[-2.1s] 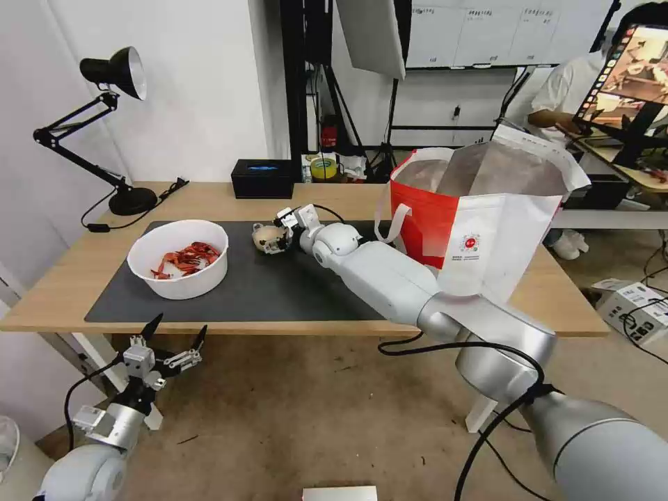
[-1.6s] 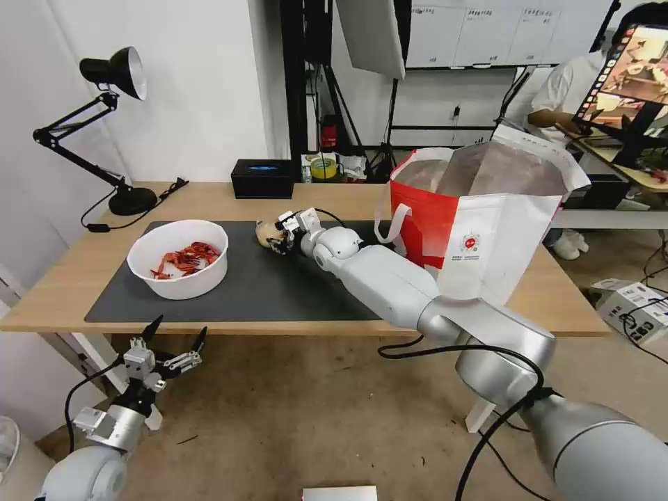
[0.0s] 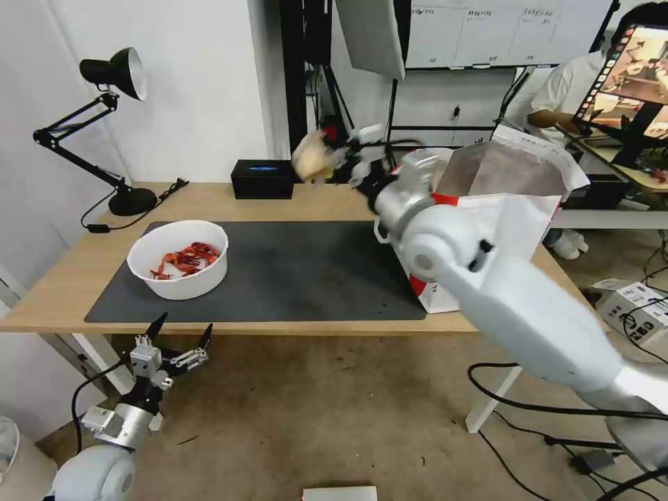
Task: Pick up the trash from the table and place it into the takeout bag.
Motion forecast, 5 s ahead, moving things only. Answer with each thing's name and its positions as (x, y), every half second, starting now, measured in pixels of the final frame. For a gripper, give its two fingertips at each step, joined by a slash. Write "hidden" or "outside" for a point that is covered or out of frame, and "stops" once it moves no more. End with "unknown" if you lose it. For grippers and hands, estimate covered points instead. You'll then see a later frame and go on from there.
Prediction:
crumpled stained tissue: (312, 158) (393, 133) (460, 137) hidden hidden hidden hidden hidden hidden hidden hidden
robot's left gripper: (167, 315)/(212, 325) (179, 314)/(223, 325) (189, 309)/(232, 321) (192, 310)/(234, 322) (192, 310)/(235, 322) (184, 306)/(228, 317) (174, 309)/(218, 319) (171, 312)/(216, 322) (168, 316)/(213, 326) (137, 279)/(184, 287) (108, 250)/(158, 253)
robot's right gripper: (319, 145)/(319, 145) (413, 109)/(412, 109) (477, 119)/(477, 119) (484, 133)/(466, 134) (491, 137)/(443, 141) (433, 172)/(383, 184) (440, 260)/(394, 274) (445, 311)/(400, 321) (441, 323)/(396, 332) stops

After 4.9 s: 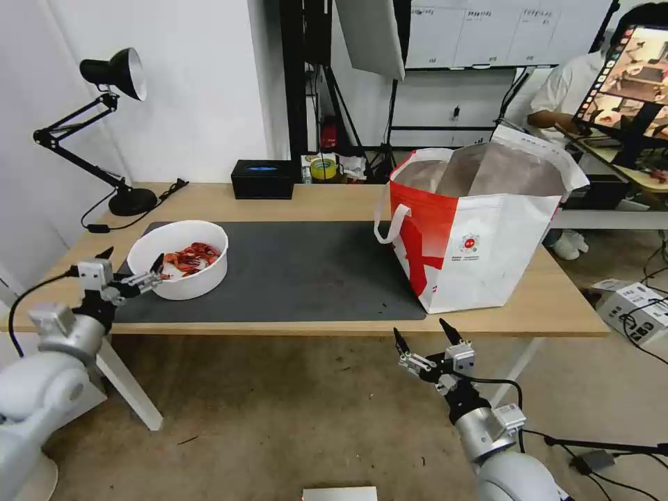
white bowl with crayfish shells: (178, 259) (178, 259) (178, 259) (179, 259) (180, 258) (189, 249) (239, 206) (289, 163) (354, 129) (419, 122) (440, 127)
robot's left gripper: (114, 250)/(164, 255) (106, 249)/(152, 245) (116, 270)/(156, 254) (121, 278)/(159, 261) (128, 273)/(153, 263) (141, 268)/(144, 266) (167, 225)/(167, 225) (237, 161)/(237, 160) (302, 126)/(302, 126) (368, 118)/(368, 118) (389, 119)/(389, 119)

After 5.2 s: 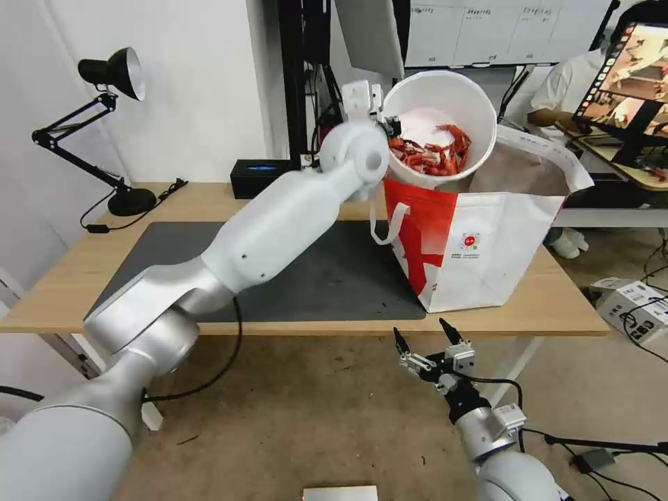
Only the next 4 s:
white bowl with crayfish shells: (438, 129) (450, 151) (440, 194) (434, 223) stops
robot's left gripper: (386, 119)/(386, 119) (400, 138)/(400, 138) (403, 174)/(412, 175) (378, 164)/(413, 164) (319, 151)/(359, 142) (254, 179)/(293, 185) (192, 214)/(236, 221) (145, 267)/(192, 270) (130, 304)/(177, 305)

